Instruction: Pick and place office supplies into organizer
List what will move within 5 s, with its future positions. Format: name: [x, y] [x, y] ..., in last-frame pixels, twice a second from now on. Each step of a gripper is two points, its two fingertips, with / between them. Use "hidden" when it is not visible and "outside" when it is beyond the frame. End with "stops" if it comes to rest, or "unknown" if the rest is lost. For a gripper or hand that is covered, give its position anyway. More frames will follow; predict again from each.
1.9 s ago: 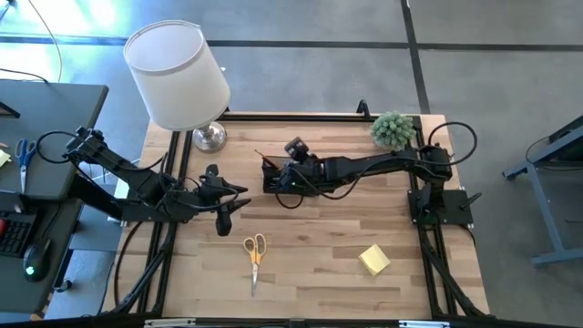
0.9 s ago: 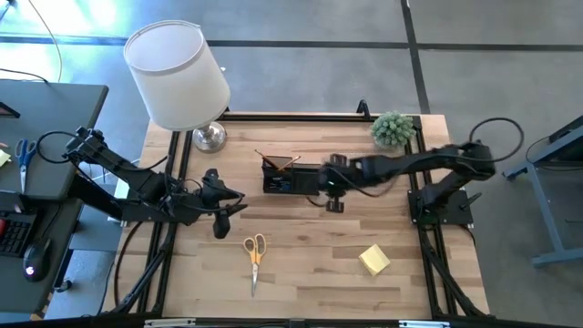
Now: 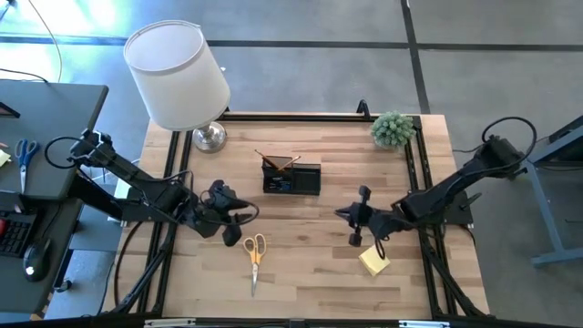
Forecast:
robot's left gripper: [249, 207]/[252, 215] [254, 201]/[258, 209] [274, 213]/[276, 222] [273, 239]/[274, 249] [265, 254]/[265, 264] [256, 246]/[257, 255] [255, 245]/[257, 254] [257, 242]/[259, 251] [257, 240]/[258, 249] [256, 242]/[258, 251] [236, 238]/[239, 246]
robot's right gripper: [334, 213]/[334, 211] [321, 215]/[322, 213] [314, 241]/[314, 240] [305, 250]/[305, 249] [301, 270]/[301, 267] stops

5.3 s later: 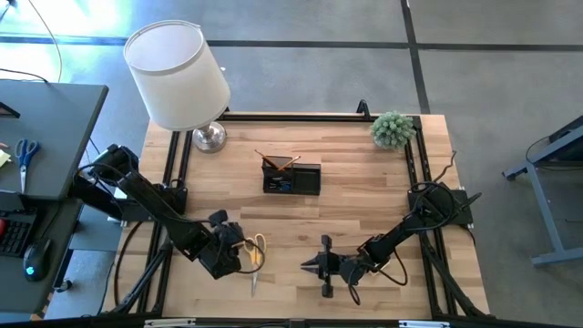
yellow-handled scissors: [255, 259] [256, 259] [257, 261] [257, 261] [256, 260] [256, 260] [255, 260] [256, 259] [260, 259] [266, 260] [270, 255]
robot's left gripper: [241, 236]/[243, 245] [243, 235]/[246, 243] [245, 236]/[248, 244] [247, 237]/[250, 245] [246, 237]/[249, 244] [247, 236]/[250, 243] [248, 235]/[251, 242] [250, 237]/[250, 238] [255, 238]/[255, 238] [260, 239]/[260, 239] [264, 237]/[264, 237]

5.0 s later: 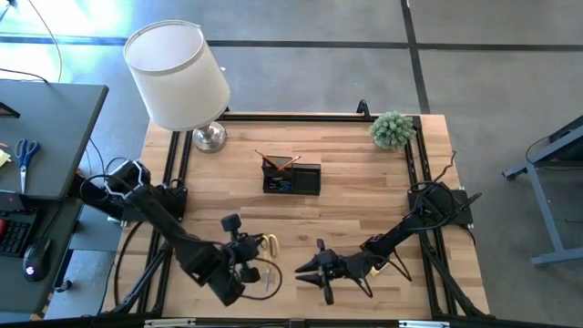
yellow-handled scissors: [270, 255] [269, 252] [269, 252] [270, 252] [273, 249] [271, 235] [266, 190] [268, 161] [278, 150] [285, 152] [286, 154]
robot's left gripper: [264, 237]/[264, 237] [262, 234]/[262, 234] [262, 235]/[262, 235] [262, 235]/[262, 235] [261, 238]/[262, 241] [251, 242]/[255, 258] [238, 247]/[241, 258] [242, 248]/[245, 257] [264, 239]/[265, 245] [301, 237]/[301, 238] [287, 192]/[287, 192]
robot's right gripper: [295, 278]/[295, 272] [271, 281]/[271, 268] [267, 270]/[269, 258] [265, 261]/[267, 251] [269, 253]/[269, 252] [267, 234]/[267, 233] [262, 192]/[263, 191] [265, 157]/[266, 156] [275, 152]/[275, 151] [288, 155]/[288, 154] [288, 161]/[289, 159]

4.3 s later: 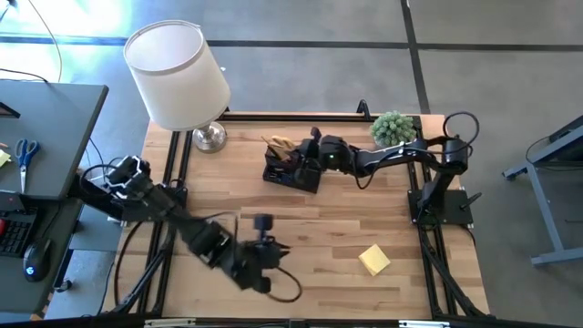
robot's left gripper: [289, 246]/[288, 249] [297, 209]/[297, 209] [275, 181]/[275, 181] [274, 185]/[274, 185] stops
robot's right gripper: [284, 151]/[284, 151] [287, 159]/[288, 158] [289, 162]/[290, 158] [286, 154]/[288, 150] [284, 150]/[285, 147] [285, 153]/[288, 146] [307, 179]/[309, 174] [326, 173]/[329, 170] [323, 176]/[329, 172] [320, 179]/[326, 175] [322, 179]/[325, 177]

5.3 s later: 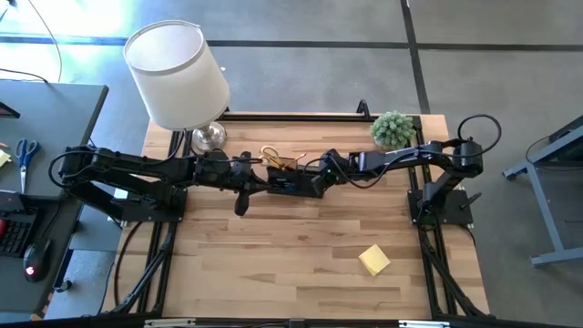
yellow-handled scissors: [276, 162] [275, 165] [272, 173] [271, 176] [269, 180] stops
black desk organizer: [295, 179] [295, 181] [296, 187] [295, 190] [292, 193] stops
robot's right gripper: [322, 179]/[326, 177] [322, 181]/[325, 178] [321, 186]/[324, 184] [318, 192]/[322, 190] [318, 194]/[321, 192] [315, 200]/[321, 195] [321, 188]/[327, 181] [313, 185]/[314, 177] [308, 182]/[308, 174] [310, 183]/[310, 180] [311, 182]/[311, 182]

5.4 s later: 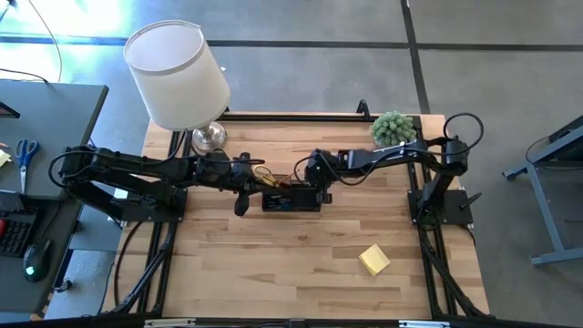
robot's right gripper: [312, 182]/[312, 182] [313, 183]/[313, 183] [313, 183]/[313, 183] [312, 185]/[313, 180] [326, 190]/[327, 184] [361, 228]/[363, 221] [378, 250]/[380, 246] [382, 257]/[387, 252] [382, 256]/[387, 250] [382, 257]/[388, 251] [378, 258]/[383, 252]

